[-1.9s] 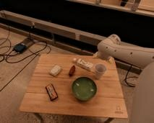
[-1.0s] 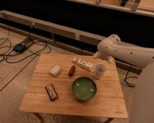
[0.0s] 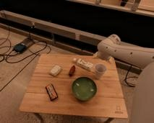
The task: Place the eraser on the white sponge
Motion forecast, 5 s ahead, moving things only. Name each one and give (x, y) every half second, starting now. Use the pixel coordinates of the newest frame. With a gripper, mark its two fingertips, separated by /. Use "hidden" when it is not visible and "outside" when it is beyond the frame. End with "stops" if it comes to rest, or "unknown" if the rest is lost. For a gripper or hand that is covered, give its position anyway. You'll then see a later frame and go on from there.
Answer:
robot's right gripper: (94, 59)/(110, 63) (89, 60)/(104, 63) (76, 64)/(93, 65) (64, 73)/(81, 69) (55, 86)/(71, 77) (50, 97)/(65, 85) (51, 97)/(65, 85) (46, 96)/(60, 84) (40, 96)/(55, 86) (42, 96)/(56, 86) (42, 96)/(56, 86)

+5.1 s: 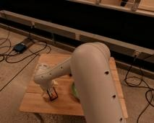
black eraser with orange label: (52, 92) (52, 92) (52, 92) (52, 92) (50, 86) (44, 77) (45, 70) (49, 66) (52, 65) (55, 65) (57, 67)
robot's right gripper: (43, 96)/(56, 86) (44, 95)/(57, 86) (46, 95)/(57, 87) (51, 92)/(54, 89) (50, 86)/(50, 85) (43, 76)/(44, 76) (45, 69)/(45, 69) (48, 66)/(49, 66) (52, 65)/(53, 64) (55, 65)/(57, 64) (52, 70)/(60, 64)

